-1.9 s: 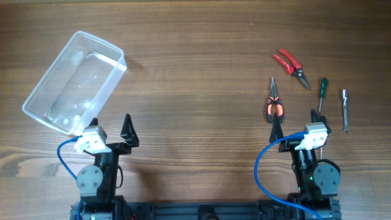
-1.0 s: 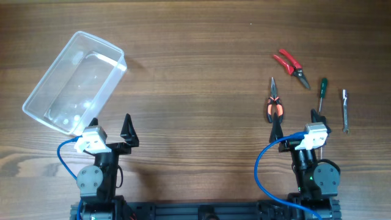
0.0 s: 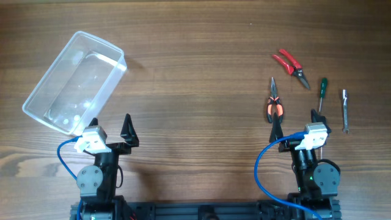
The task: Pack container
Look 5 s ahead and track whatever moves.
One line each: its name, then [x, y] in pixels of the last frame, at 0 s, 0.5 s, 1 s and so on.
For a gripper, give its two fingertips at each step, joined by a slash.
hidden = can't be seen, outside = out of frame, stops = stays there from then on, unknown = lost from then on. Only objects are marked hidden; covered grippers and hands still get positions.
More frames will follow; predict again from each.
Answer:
clear plastic container: [75, 83] [75, 83] [75, 83] [75, 83] [75, 83] [75, 83] [75, 83] [76, 80] [81, 60] [130, 72] [180, 84]
robot's left gripper: [97, 118]/[127, 115] [98, 119]/[125, 113] [50, 109]/[80, 86] [41, 128]/[60, 98] [44, 131]/[57, 103] [49, 130]/[58, 113] [52, 127]/[57, 118] [56, 126]/[57, 123] [61, 102]/[61, 102] [140, 79]/[140, 79] [153, 93]/[156, 93]
robot's right gripper: [275, 114]/[309, 110] [277, 111]/[308, 110] [269, 72]/[300, 74] [264, 70]/[294, 72] [261, 70]/[291, 71] [261, 77]/[291, 78] [261, 79]/[291, 80] [261, 80]/[291, 81] [265, 78]/[295, 79] [312, 62]/[344, 77] [312, 73]/[345, 87]

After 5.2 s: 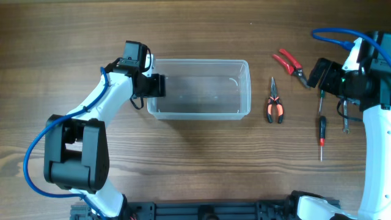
orange and black needle-nose pliers: [275, 103] [275, 103] [275, 103] [275, 102] [275, 101] [276, 101] [279, 95] [282, 90] [222, 83] [197, 94] [195, 99]
robot's left gripper: [145, 90]/[166, 89] [93, 44]/[126, 36] [64, 60]/[96, 45] [64, 61]/[96, 45] [64, 61]/[96, 45] [64, 61]/[96, 45] [64, 61]/[96, 45] [64, 61]/[96, 45] [65, 64]/[97, 48] [63, 71]/[94, 55] [63, 73]/[95, 57]
robot's right gripper: [311, 74]/[345, 87] [302, 78]/[337, 87] [283, 94]/[313, 98] [276, 108]/[304, 107] [275, 113]/[301, 112] [287, 110]/[294, 110] [289, 110]/[291, 110] [292, 101]/[295, 101] [244, 81]/[246, 79] [212, 92]/[213, 89] [206, 106]/[214, 93]

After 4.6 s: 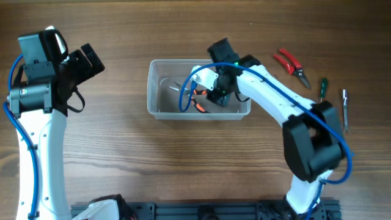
red-handled snips: [292, 67] [292, 67] [292, 67] [292, 67] [292, 67] [292, 69] [293, 70] [294, 70] [294, 71] [292, 76] [290, 83]
robot's right gripper: [211, 96]/[211, 94] [206, 104]/[216, 90] [281, 49]/[313, 34] [278, 71]/[298, 56] [273, 73]/[292, 58] [268, 73]/[286, 58] [269, 69]/[289, 54] [271, 81]/[291, 66] [270, 87]/[287, 71] [273, 81]/[282, 74] [276, 78]/[277, 77]

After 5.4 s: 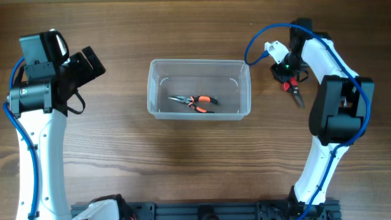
red-handled snips: [290, 85] [264, 71] [209, 82] [210, 89] stops
robot's right gripper: [276, 77]/[278, 76] [259, 49]/[261, 48] [194, 91]/[194, 89] [201, 95]/[207, 79] [333, 39]/[373, 43] [317, 79]/[345, 86] [309, 85]/[336, 89] [315, 87]/[329, 90] [321, 89]/[324, 89] [302, 42]/[307, 41] [200, 82]/[200, 78]

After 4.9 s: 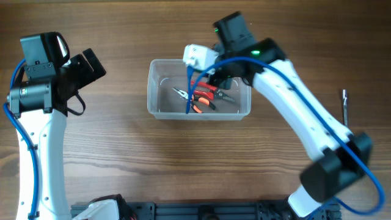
silver socket wrench: [345, 111] [345, 111] [345, 111] [345, 111] [345, 111] [345, 111] hidden hidden hidden [214, 101] [214, 101]
black and red screwdriver: hidden [322, 137] [322, 137] [322, 137] [322, 137] [322, 137] [317, 138] [308, 139] [303, 140] hidden [303, 140]
robot's right gripper: [203, 75]/[204, 71] [200, 109]/[203, 91] [275, 35]/[314, 24] [350, 94]/[383, 105] [330, 104]/[358, 112] [339, 109]/[347, 111] [333, 108]/[334, 109] [276, 44]/[277, 43] [224, 88]/[225, 87] [220, 99]/[225, 87] [286, 37]/[325, 31]

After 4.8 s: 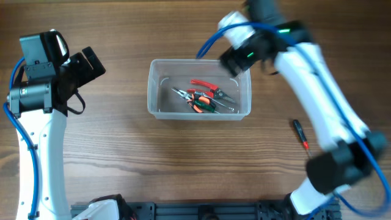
black and red screwdriver: [303, 140] [303, 140] [303, 140] [303, 140] [303, 140] [303, 140] [303, 140] [303, 140] [302, 139] [306, 122] [313, 98]
robot's right gripper: [224, 62]/[248, 42] [317, 90]/[360, 101] [303, 124]/[338, 141] [285, 126]/[316, 120] [287, 135]/[316, 132] [291, 135]/[317, 131] [289, 135]/[313, 131] [289, 138]/[306, 133] [296, 136]/[299, 135] [300, 124]/[303, 123] [285, 62]/[289, 60]

